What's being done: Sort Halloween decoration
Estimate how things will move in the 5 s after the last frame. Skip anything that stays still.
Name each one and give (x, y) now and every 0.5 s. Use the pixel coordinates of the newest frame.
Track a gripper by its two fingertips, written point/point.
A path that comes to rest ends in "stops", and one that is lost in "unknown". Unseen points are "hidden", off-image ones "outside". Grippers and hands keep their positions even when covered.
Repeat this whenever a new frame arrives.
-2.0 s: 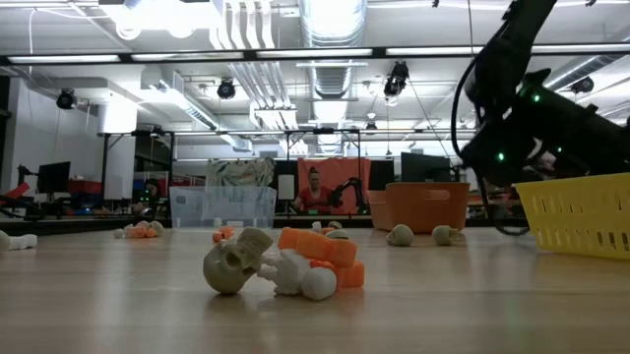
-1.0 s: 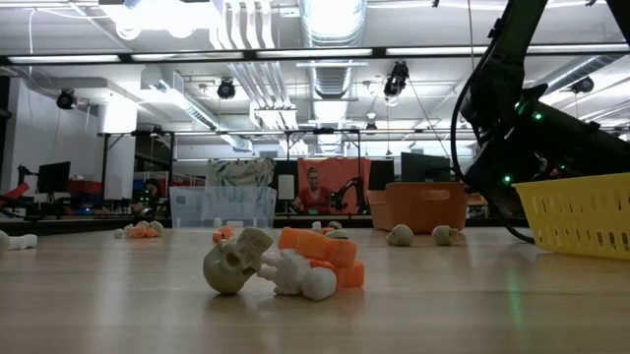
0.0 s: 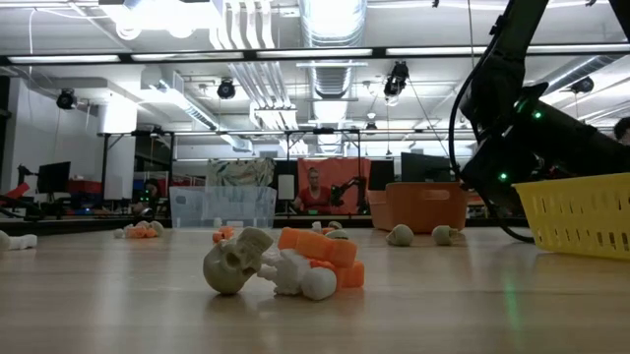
robot's right gripper: outside outside outside outside outside outside (618, 185)/(618, 185) outside outside outside outside

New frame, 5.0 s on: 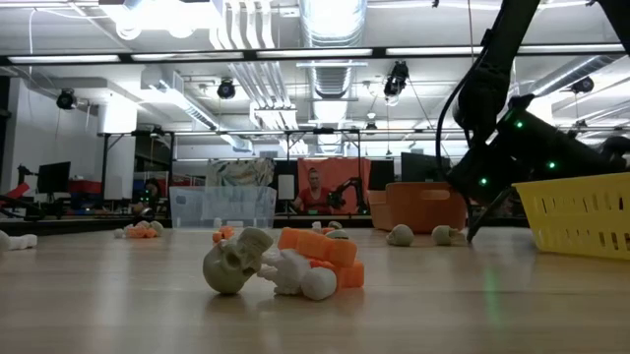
small beige skull: (447, 235) (447, 235) (447, 235) (447, 235) (447, 235) (445, 235) (434, 235) stops

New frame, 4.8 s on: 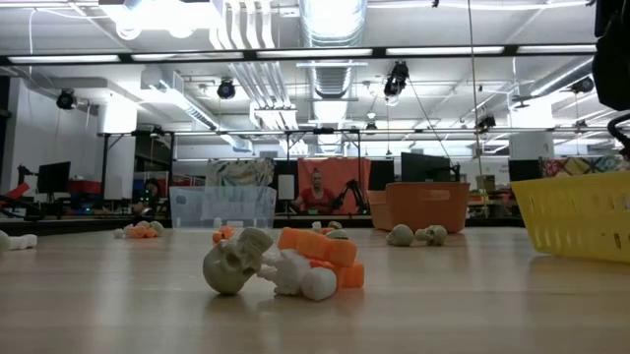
yellow plastic basket: (584, 215) (584, 215) (584, 215) (584, 215) (584, 215) (584, 215) (573, 215) (571, 214) (574, 214) (581, 213) (581, 213)

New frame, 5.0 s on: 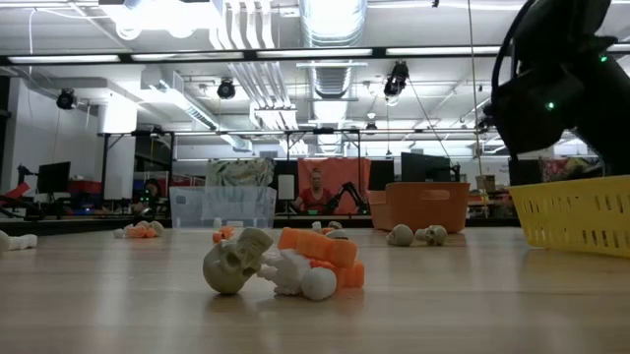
robot's right gripper: outside outside outside outside outside outside outside outside outside (538, 129)/(539, 129) (607, 128)/(609, 128)

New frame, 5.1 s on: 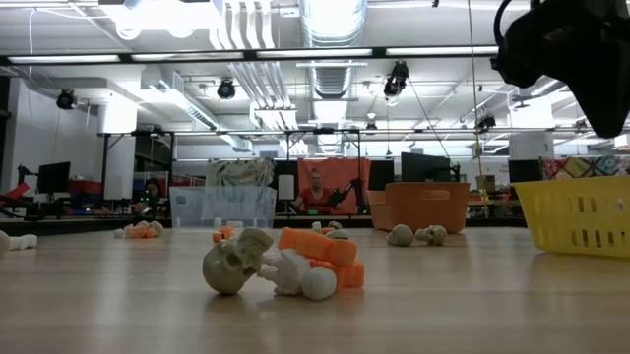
yellow plastic basket: (582, 215) (583, 215) (583, 215) (584, 214) (575, 216) (574, 216) (570, 216) stops
robot's left gripper: outside outside outside outside outside outside outside outside (205, 97)/(207, 94) (209, 183)/(211, 182) (225, 209)/(231, 214)
robot's right gripper: (612, 133)/(615, 134) (571, 167)/(572, 167) (619, 181)/(619, 181) outside outside (608, 191)/(608, 191) (557, 186)/(557, 186) (429, 106)/(429, 106) (352, 59)/(352, 59) (356, 84)/(356, 84) (352, 122)/(352, 122)

